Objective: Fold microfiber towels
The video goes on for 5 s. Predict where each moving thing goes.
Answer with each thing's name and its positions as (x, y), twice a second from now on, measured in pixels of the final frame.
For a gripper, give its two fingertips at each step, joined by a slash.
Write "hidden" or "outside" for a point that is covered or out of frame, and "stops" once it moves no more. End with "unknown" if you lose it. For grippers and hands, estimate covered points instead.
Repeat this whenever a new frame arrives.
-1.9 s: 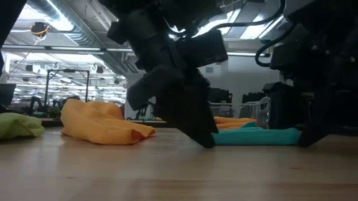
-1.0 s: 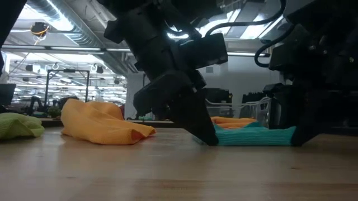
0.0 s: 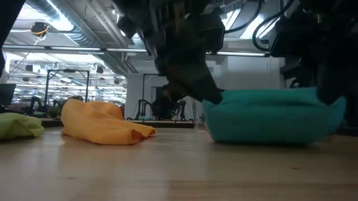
teal microfiber towel: (273, 116) (288, 104) (282, 118) (302, 126) (300, 124) (273, 119) (254, 123) (250, 123) (245, 123) (239, 123) (232, 124)
robot's left gripper: (216, 102)/(216, 102) (227, 70)/(227, 70) (230, 91)/(230, 91) (226, 55)/(226, 50) (244, 99)/(246, 94) (241, 140)/(243, 138) (239, 142)/(241, 138) (233, 110)/(235, 104) (225, 115)/(227, 115) (226, 131)/(227, 131) (234, 140)/(235, 141)
robot's right gripper: (328, 109)/(327, 110) outside (335, 114)/(333, 115) outside outside (304, 93)/(304, 94) (278, 107)/(278, 107) (273, 110)/(274, 112) (270, 108)/(271, 111) (253, 104)/(255, 106) (234, 110)/(237, 112)

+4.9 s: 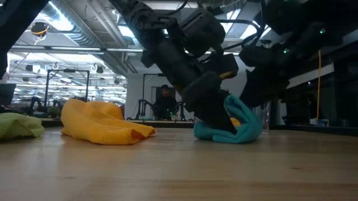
teal microfiber towel: (232, 124) (233, 124) (255, 130) (265, 138) (266, 138) (266, 138) (259, 133) (252, 128) (246, 124) (244, 124) (243, 125)
robot's left gripper: (232, 140)/(234, 141) (237, 140)/(238, 141) (242, 135)/(244, 135) (241, 136)/(243, 135) (245, 120)/(247, 120) (236, 129)/(238, 130) (236, 131)/(237, 132) (236, 150)/(237, 151) (236, 149)/(238, 150) (249, 139)/(251, 140) (252, 137)/(255, 137)
robot's right gripper: (237, 109)/(240, 111) (232, 123)/(235, 124) (230, 86)/(233, 87) (298, 101)/(299, 103) (346, 134)/(341, 136) (342, 158)/(336, 157) (300, 150)/(298, 148) (276, 142)/(275, 140) (250, 118)/(251, 117) (241, 122)/(241, 122) (244, 136)/(244, 135)

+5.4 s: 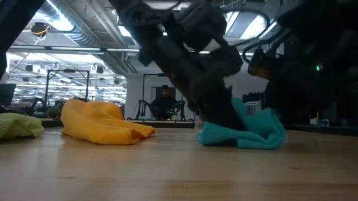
teal microfiber towel: (244, 128) (237, 128) (232, 128) (231, 128) (234, 127) (232, 126) (229, 125) (226, 128) (221, 132) (216, 131) (218, 132)
robot's left gripper: (245, 131)/(248, 131) (223, 120)/(225, 118) (205, 141)/(206, 141) (201, 146)/(202, 146) (206, 144)/(207, 144) (207, 144)/(209, 144) (191, 128)/(193, 128) (167, 119)/(167, 120) (191, 111)/(192, 111) (197, 129)/(198, 130) (199, 133)/(200, 134)
robot's right gripper: (251, 148)/(251, 147) (242, 152)/(242, 151) (234, 145)/(234, 145) (228, 130)/(228, 128) (213, 118)/(214, 118) (213, 115)/(215, 115) (215, 92)/(216, 93) (222, 123)/(223, 123) (194, 147)/(196, 147) (207, 139)/(208, 138) (197, 119)/(198, 120)

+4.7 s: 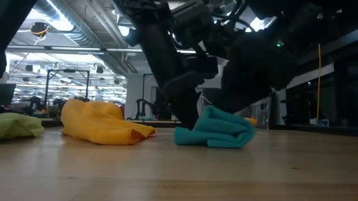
robot's left gripper: (198, 134)/(199, 135) (199, 133)/(200, 134) (199, 116)/(201, 117) (177, 78)/(178, 79) (152, 63)/(152, 63) (144, 102)/(145, 101) (174, 102)/(175, 99) (176, 100)/(178, 97) (172, 102)/(175, 98) (165, 127)/(168, 125) (170, 129)/(173, 126)
robot's right gripper: (203, 126)/(203, 125) (202, 136)/(203, 136) (200, 132)/(201, 132) (211, 40)/(210, 44) (253, 41)/(252, 43) (287, 110)/(285, 110) (267, 113)/(263, 113) (261, 119)/(245, 108) (245, 144)/(225, 122) (241, 148)/(219, 124) (244, 151)/(219, 125)

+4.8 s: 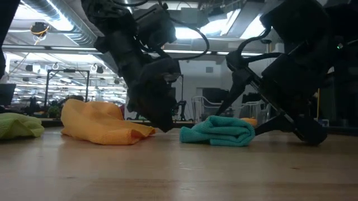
teal microfiber towel: (218, 131) (206, 132) (197, 131) (200, 130) (199, 130) (200, 127) (201, 124) (202, 121) (222, 83) (234, 80) (237, 97)
robot's left gripper: (168, 130)/(172, 127) (170, 128)/(174, 126) (173, 135)/(176, 133) (186, 133)/(189, 131) (186, 134)/(189, 131) (186, 133)/(189, 131) (189, 131)/(193, 128) (166, 92)/(168, 89) (161, 57)/(163, 54) (176, 80)/(178, 77) (206, 100)/(210, 97)
robot's right gripper: (244, 150)/(220, 123) (237, 151)/(212, 125) (222, 151)/(200, 126) (221, 151)/(199, 126) (220, 150)/(199, 126) (214, 143)/(202, 130) (208, 138)/(207, 137) (208, 130)/(208, 129) (221, 74)/(221, 74) (234, 67)/(235, 66) (239, 90)/(239, 89)

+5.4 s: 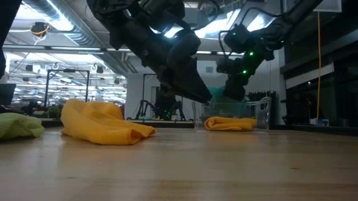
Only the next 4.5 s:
teal microfiber towel: (228, 103) (226, 107) (224, 111) (224, 111) (225, 113) (224, 113) (225, 114) (228, 115) (226, 116) (224, 116)
clear plastic bin: (232, 113) (234, 113) (236, 113) stops
robot's right gripper: (227, 94)/(227, 94) (226, 106)/(227, 102) (223, 100)/(223, 95) (223, 91)/(225, 86) (219, 102)/(219, 96) (217, 91)/(218, 87) (216, 108)/(222, 106) (221, 105)/(226, 105) (222, 119)/(229, 118) (215, 104)/(222, 104)

